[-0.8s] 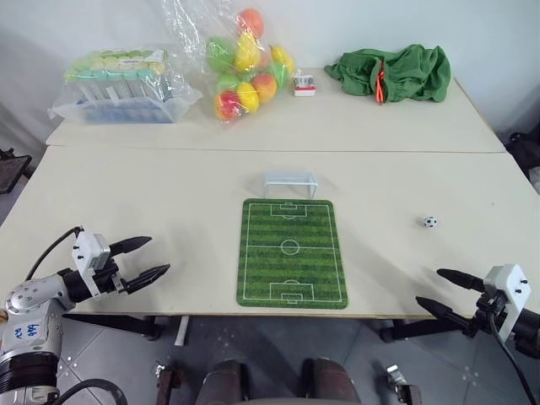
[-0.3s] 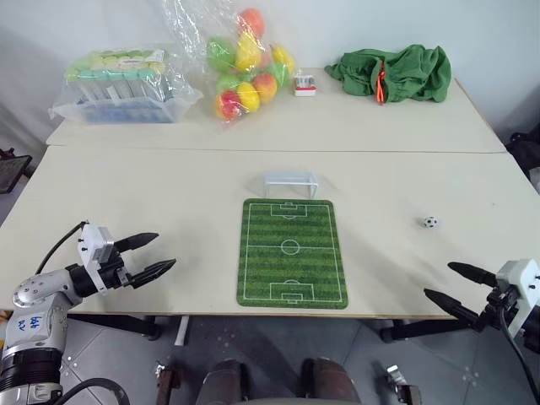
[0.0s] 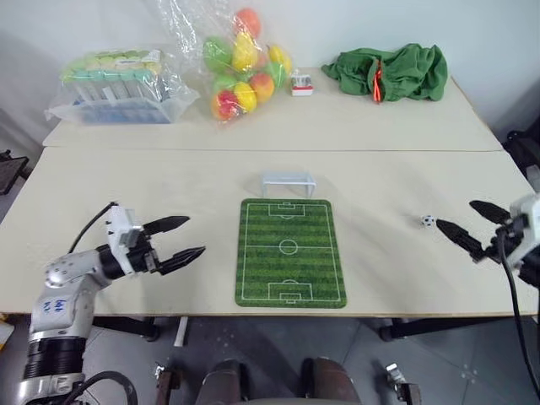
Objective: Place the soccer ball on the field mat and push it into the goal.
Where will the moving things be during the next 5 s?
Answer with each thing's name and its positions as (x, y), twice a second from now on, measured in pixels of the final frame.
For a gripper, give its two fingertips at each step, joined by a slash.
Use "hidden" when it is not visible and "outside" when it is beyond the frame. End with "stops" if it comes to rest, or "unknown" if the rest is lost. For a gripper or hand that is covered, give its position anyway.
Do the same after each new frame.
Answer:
small black-and-white soccer ball: (428, 220) (428, 220) (424, 220) (377, 237) (302, 277) (295, 276) (288, 276) (285, 276) (282, 258) (279, 202) (277, 177)
left gripper: (190, 218)/(206, 248) (191, 235)/(201, 271) (190, 244)/(196, 284) (187, 243)/(192, 283) (188, 251)/(193, 291) (189, 253)/(194, 293) (191, 254)/(196, 296) (192, 256)/(197, 298) (194, 254)/(198, 295) (196, 242)/(201, 282) (184, 226)/(195, 260)
right gripper: (469, 202)/(435, 221) (449, 207)/(417, 222) (427, 211)/(406, 221) (370, 231)/(366, 242) (293, 270)/(296, 287) (284, 268)/(288, 291) (275, 266)/(281, 296) (273, 280)/(278, 299) (278, 267)/(280, 272) (301, 207)/(301, 211) (351, 204)/(347, 225)

